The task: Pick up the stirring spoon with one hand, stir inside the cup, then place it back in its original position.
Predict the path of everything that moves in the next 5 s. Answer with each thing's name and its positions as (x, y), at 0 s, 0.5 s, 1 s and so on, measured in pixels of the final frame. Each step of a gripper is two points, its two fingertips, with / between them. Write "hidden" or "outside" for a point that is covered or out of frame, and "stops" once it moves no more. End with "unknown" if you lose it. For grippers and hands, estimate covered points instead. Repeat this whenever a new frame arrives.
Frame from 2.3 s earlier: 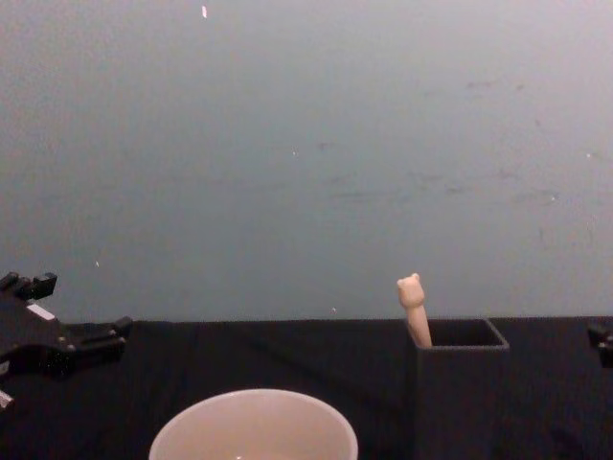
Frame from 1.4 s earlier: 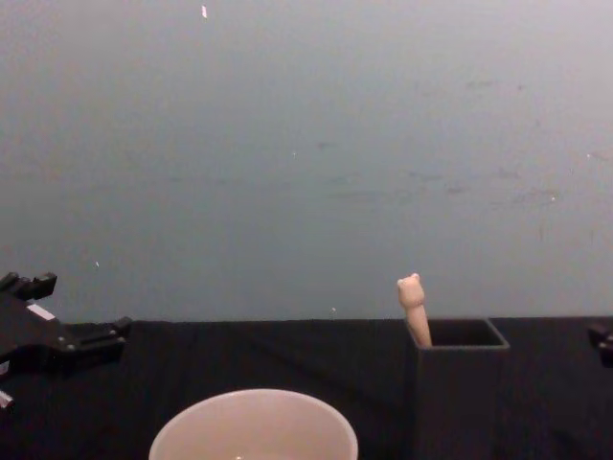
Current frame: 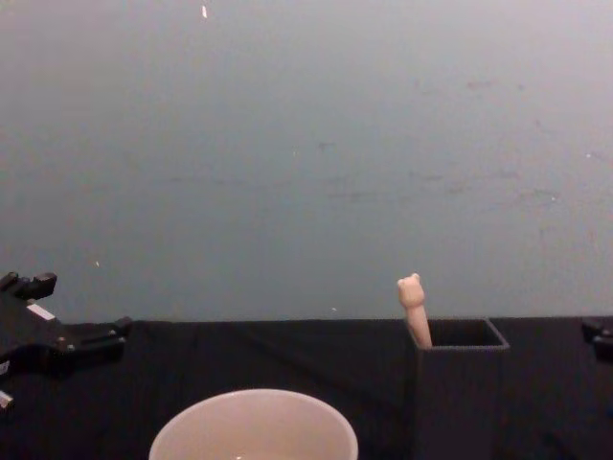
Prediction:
robot's right gripper: (592, 327)/outside (546, 278)/outside (461, 279)/(523, 250) (410, 308)/(471, 273) (390, 319)/(450, 285) (384, 312)/(445, 283) (380, 315)/(441, 286) (379, 316)/(440, 287) (386, 312)/(432, 290) (403, 304)/(420, 296) (405, 304)/(419, 297)

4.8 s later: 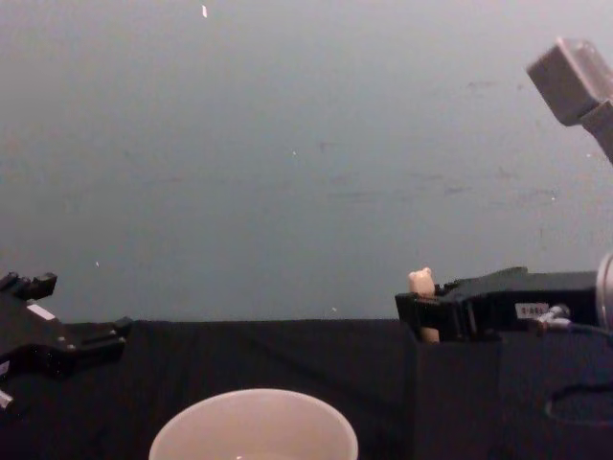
spoon with bear-shaped handle: (435, 374) (435, 366) (444, 302) (448, 238) (428, 202) (387, 198) (323, 247) (282, 309) (273, 331) (265, 354) (261, 372)
robot's right gripper: (405, 304)/(419, 297) (408, 293)/(422, 286) (430, 226)/(445, 221) (438, 153)/(453, 149) (433, 99)/(449, 96) (371, 108)/(387, 104) (301, 156)/(317, 149) (257, 223)/(273, 213) (250, 274)/(266, 263) (235, 296)/(251, 284) (240, 293)/(256, 283)

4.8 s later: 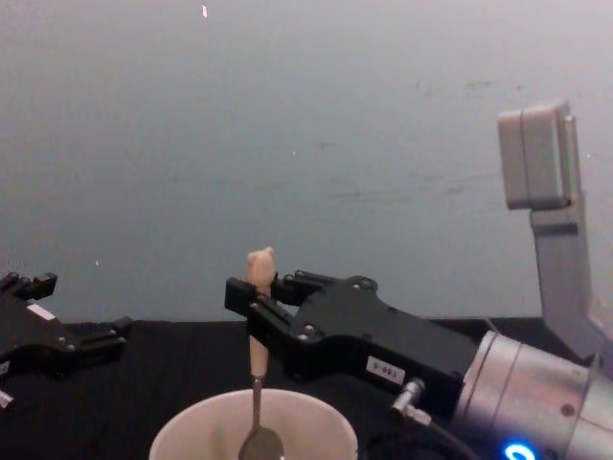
spoon with bear-shaped handle: (260, 367) (263, 379) (269, 390) (284, 397) (278, 409) (244, 413) (232, 400) (262, 375) (284, 381) (293, 400) (273, 418)
robot's right gripper: (238, 288)/(254, 278) (239, 306)/(255, 296) (252, 312)/(267, 301) (269, 311)/(285, 301) (261, 327)/(276, 315) (223, 327)/(239, 315) (209, 318)/(226, 306) (241, 301)/(257, 291) (266, 305)/(281, 296) (275, 322)/(290, 311) (243, 334)/(259, 322)

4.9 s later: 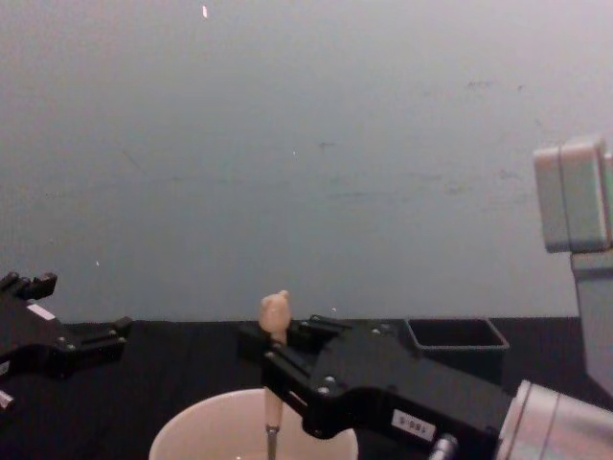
spoon with bear-shaped handle: (274, 422) (270, 402) (266, 382) (268, 387) (274, 410) (277, 425) (269, 405) (262, 386) (268, 378) (286, 342) (327, 293)
robot's right gripper: (250, 334)/(267, 323) (211, 325)/(228, 314) (227, 304)/(243, 294) (259, 303)/(275, 294) (274, 313)/(290, 303) (250, 342)/(267, 331) (211, 329)/(228, 317) (224, 303)/(241, 293) (250, 304)/(267, 295) (262, 270)/(279, 261) (284, 180)/(302, 172)

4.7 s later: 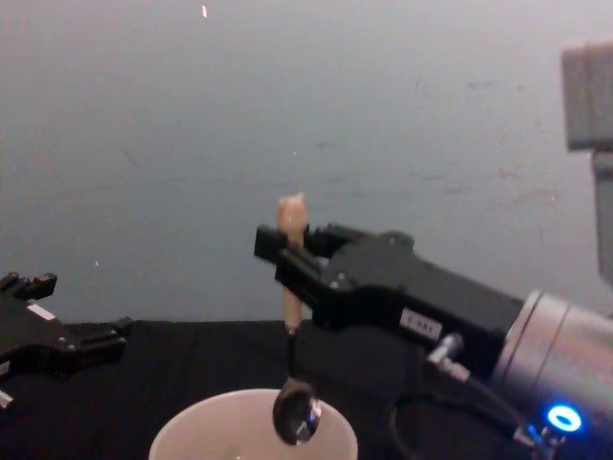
spoon with bear-shaped handle: (294, 319) (349, 276) (404, 232) (447, 202) (445, 224) (442, 268) (438, 318) (441, 344) (444, 347) (449, 354) (456, 364)
robot's right gripper: (268, 236)/(284, 227) (307, 147)/(325, 140) (384, 90)/(401, 84) (428, 121)/(445, 114) (426, 145)/(443, 139) (419, 191)/(435, 185) (420, 252)/(436, 246) (428, 270)/(444, 264) (432, 273)/(448, 267) (420, 274)/(454, 261) (404, 280)/(468, 255)

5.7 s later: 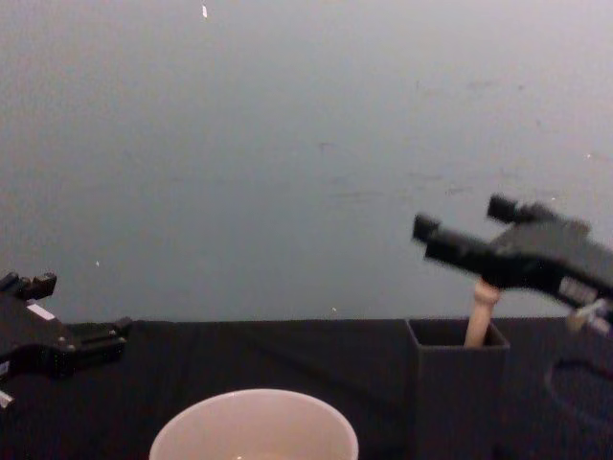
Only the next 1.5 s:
robot's right gripper: (424, 223)/(497, 202) (537, 233)/outside (530, 327)/(604, 309) (530, 325)/(604, 307)

